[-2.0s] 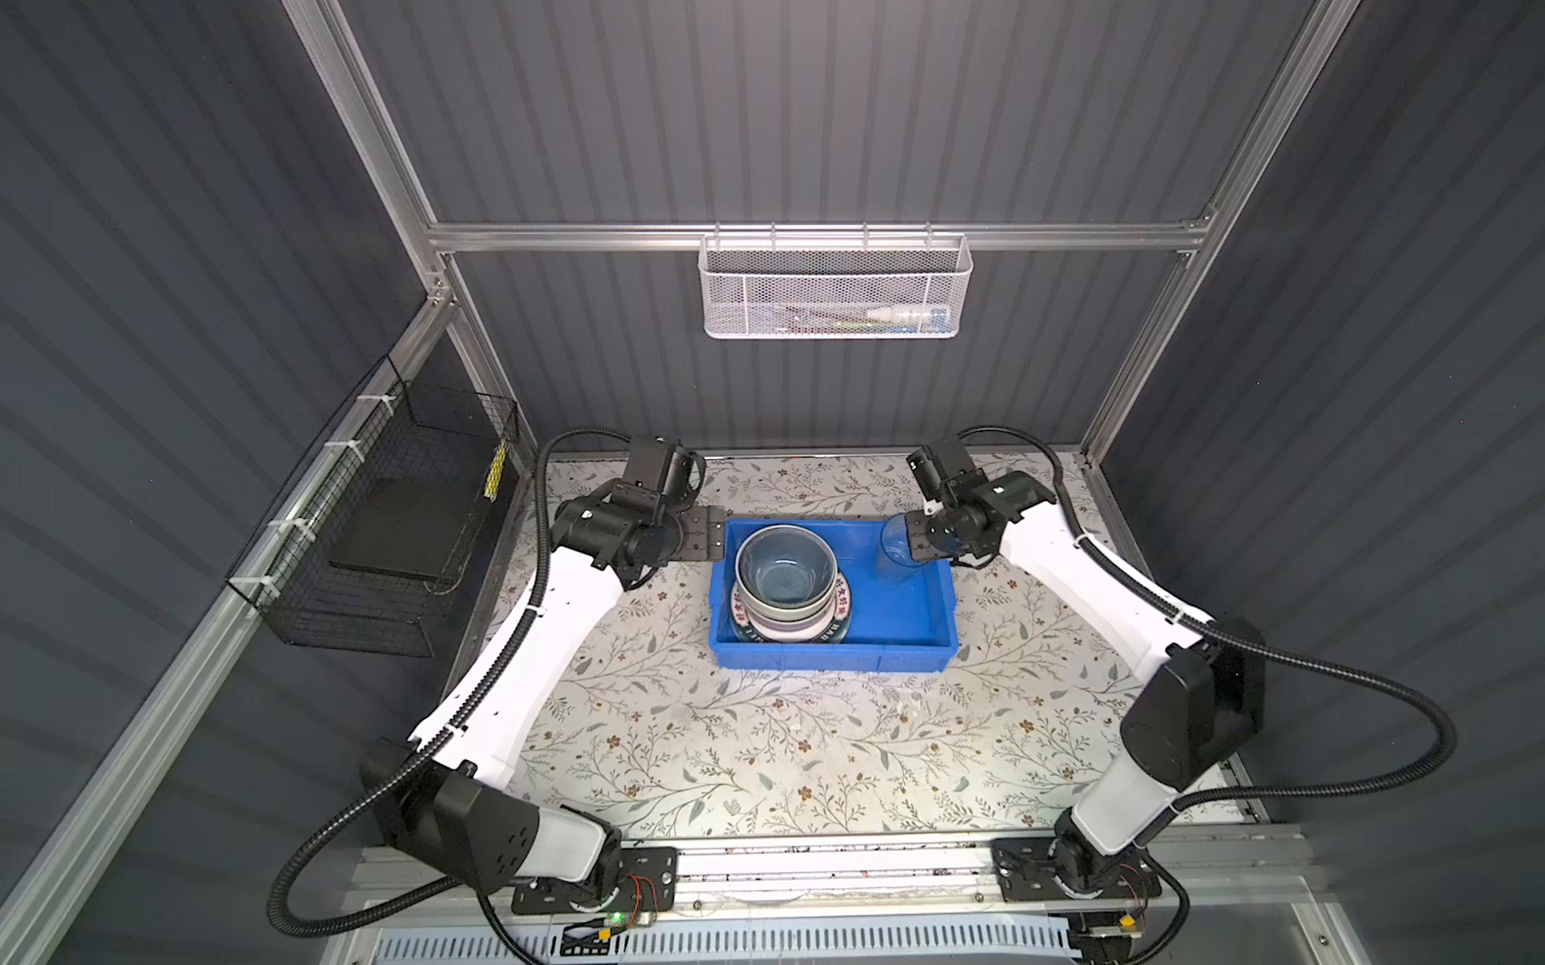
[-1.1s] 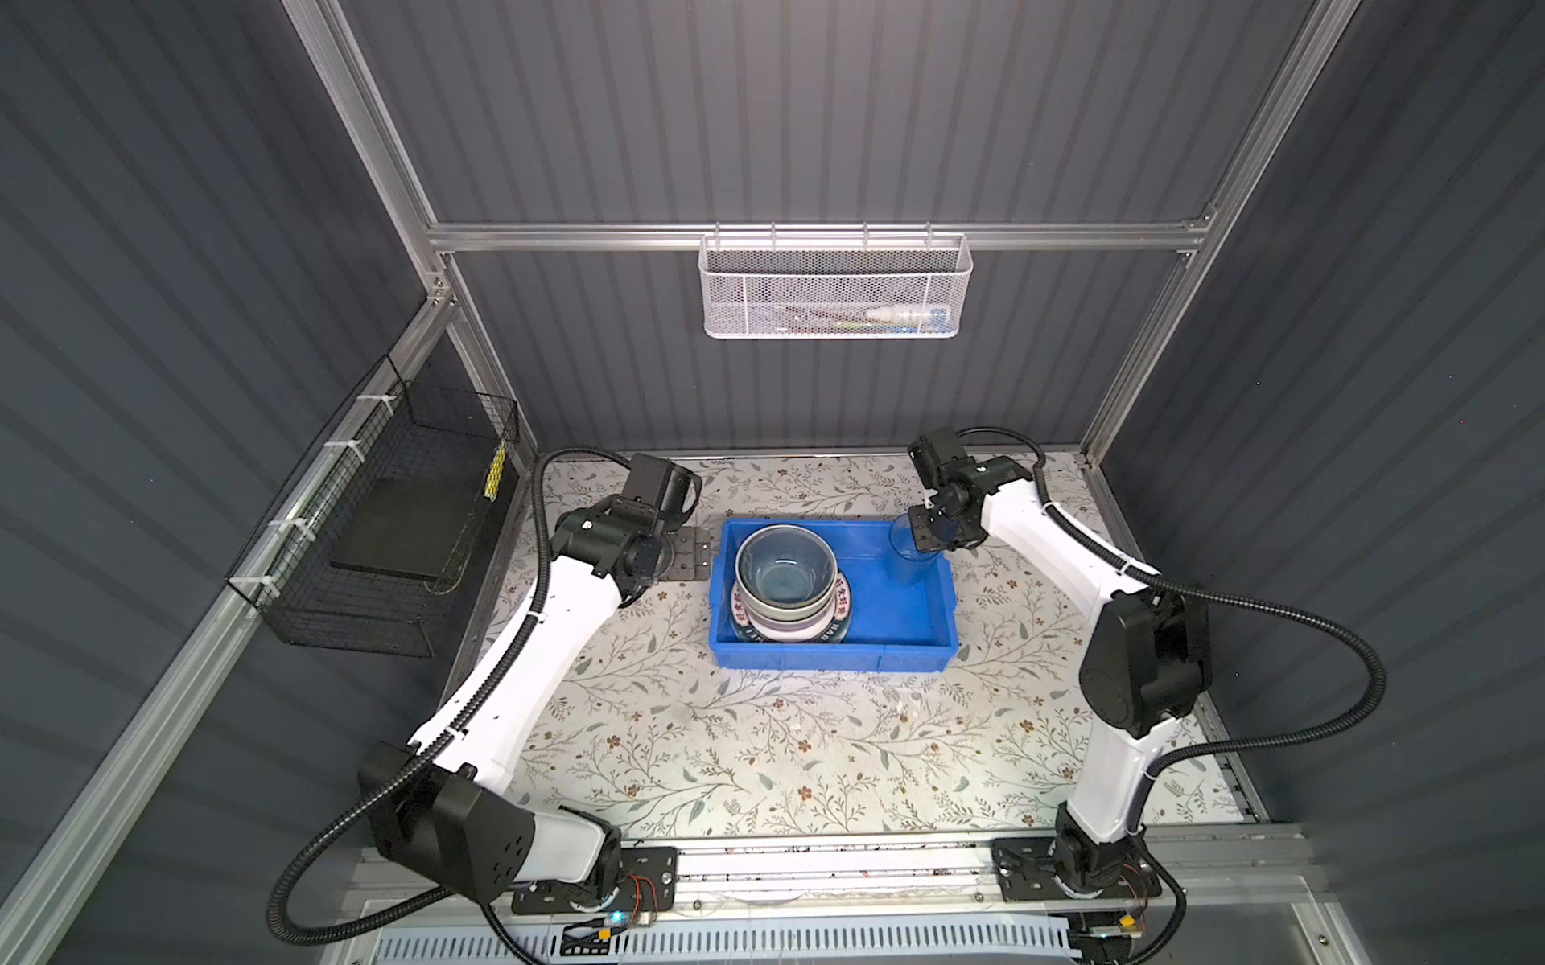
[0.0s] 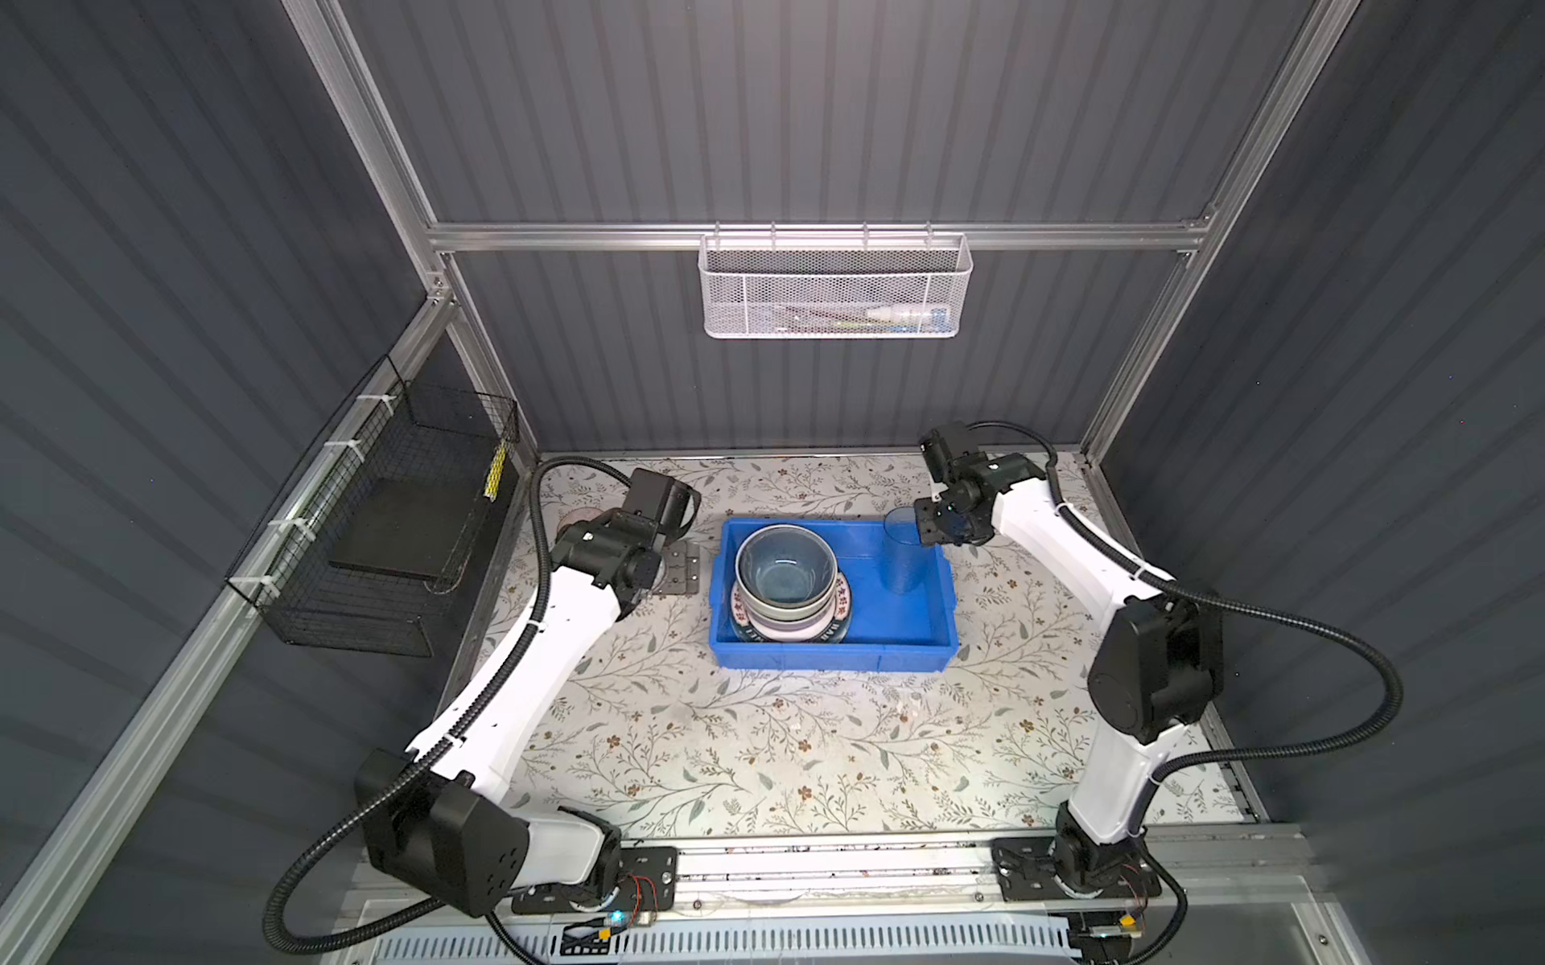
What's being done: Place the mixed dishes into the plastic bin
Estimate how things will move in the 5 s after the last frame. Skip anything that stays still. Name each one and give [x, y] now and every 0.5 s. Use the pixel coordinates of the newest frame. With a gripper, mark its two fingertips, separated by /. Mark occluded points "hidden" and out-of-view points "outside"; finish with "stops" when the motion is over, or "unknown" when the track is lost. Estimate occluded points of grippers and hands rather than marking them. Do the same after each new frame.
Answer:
translucent pink cup: hidden hidden [599, 562] [599, 562] [599, 562] [610, 559] [619, 546] [637, 528] [678, 499] [753, 487] [816, 495]
robot's left gripper: [615, 567]/[678, 568] [580, 550]/[633, 550] [550, 537]/[586, 538] [549, 541]/[581, 542] [549, 543]/[579, 543] [570, 543]/[586, 542] [587, 536]/[591, 536] [609, 538]/[611, 537] [646, 502]/[648, 501] [707, 480]/[709, 480] [785, 496]/[788, 496]
robot's right gripper: [925, 532]/[954, 528] [924, 524]/[962, 522] [915, 550]/[952, 547] [917, 567]/[954, 565] [917, 572]/[954, 571] [920, 572]/[956, 571] [923, 570]/[960, 569] [922, 568]/[958, 567] [895, 548]/[931, 544] [857, 499]/[893, 487] [831, 492]/[864, 478]

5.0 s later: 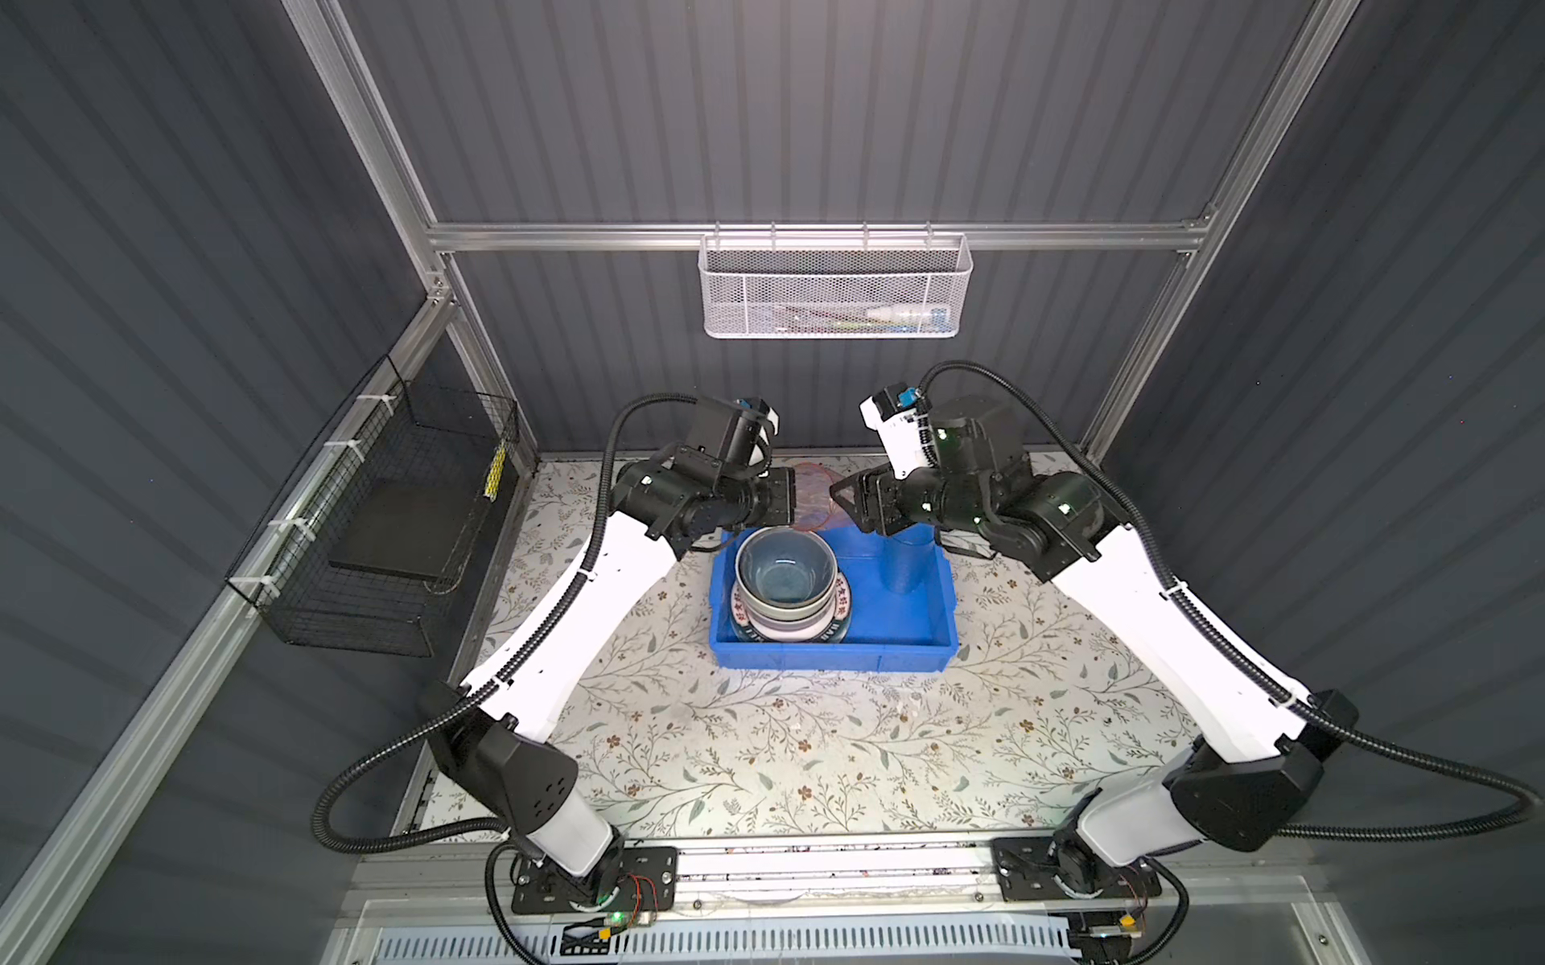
translucent pink cup: [816, 495] [825, 495] [826, 500] [829, 511] [840, 529] [856, 551] [892, 582] [910, 607] stops
robot's left gripper: [785, 496]/[788, 496] [793, 492]/[796, 492] [787, 495]/[790, 496] [796, 495]/[808, 497] [799, 519]/[830, 524] [786, 541]/[832, 552] [709, 551]/[776, 567] [667, 563]/[736, 574] [650, 564]/[719, 572] stops
robot's right gripper: [831, 492]/[864, 478] [822, 488]/[851, 476] [828, 485]/[841, 480] [843, 496]/[847, 494] [857, 514]/[859, 513] [882, 534]/[883, 534] [937, 577]/[939, 576] [937, 602]/[940, 601] [938, 612]/[942, 611] [944, 622]/[954, 619] [939, 622]/[960, 617]

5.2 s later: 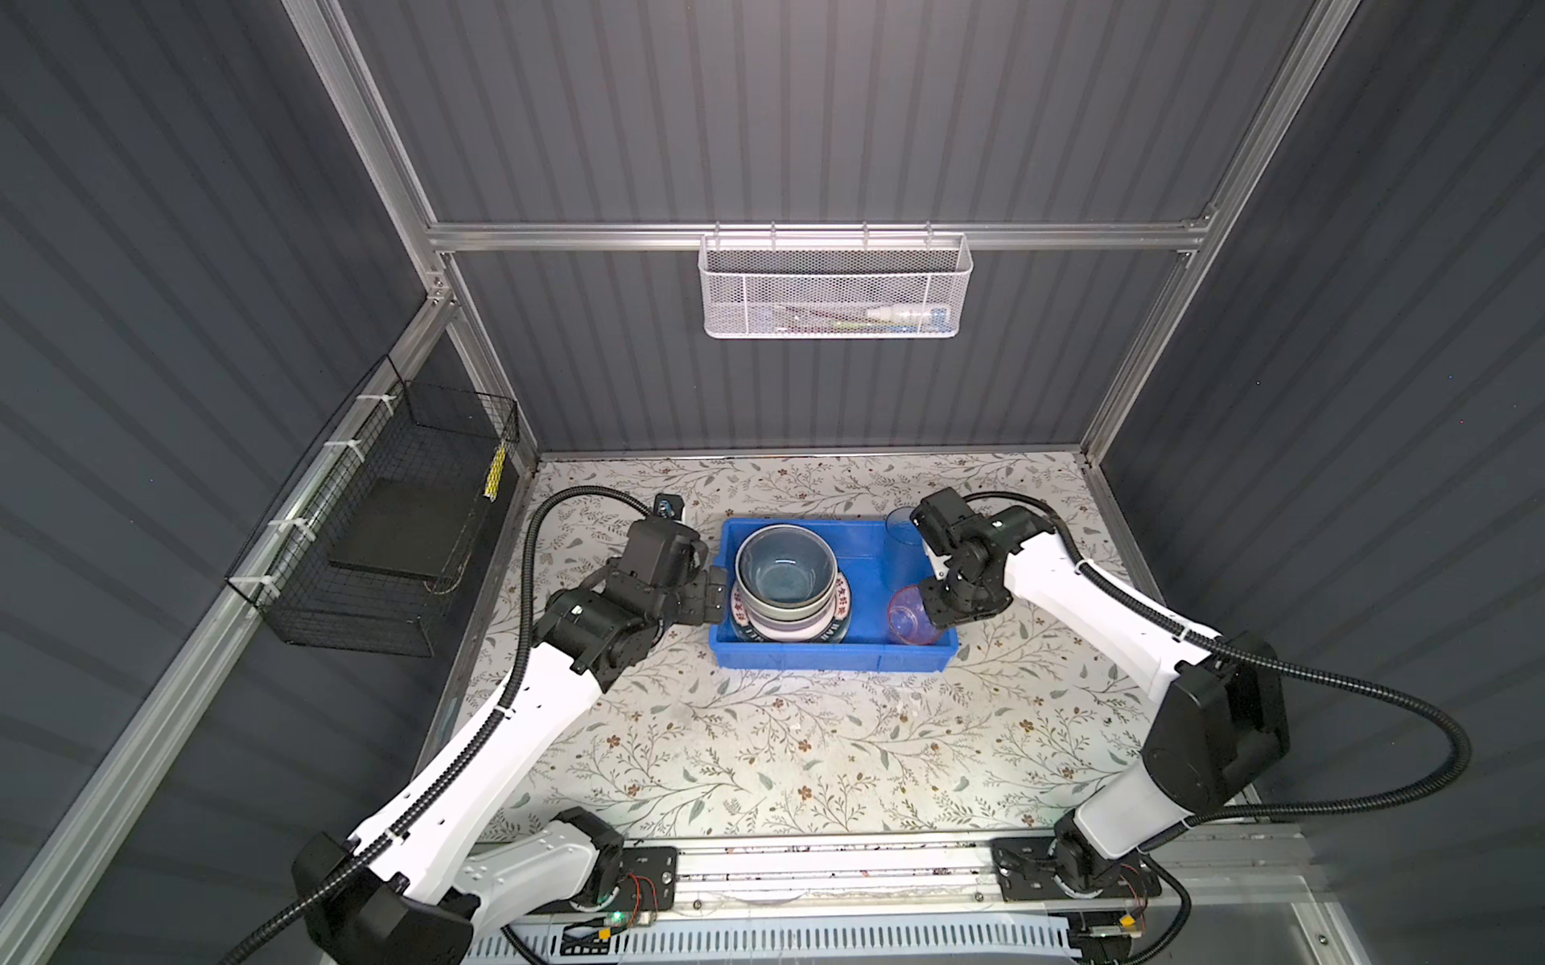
robot's left gripper: [642, 571]/[711, 578] [641, 574]/[709, 580] [640, 577]/[708, 583] [637, 577]/[705, 584] [636, 578]/[705, 585] [635, 579]/[704, 586] [635, 578]/[704, 585] [619, 561]/[686, 565] [578, 566]/[640, 557] [589, 589]/[646, 581] [593, 598]/[649, 591]
robot's right gripper: [937, 618]/[961, 612] [933, 604]/[950, 600] [924, 596]/[929, 595] [930, 594]/[932, 594] [946, 601]/[947, 600] [946, 607]/[949, 607] [938, 608]/[959, 602] [933, 566]/[981, 558] [991, 539]/[1052, 547] [1034, 572]/[1090, 594] [1026, 570]/[1082, 584]

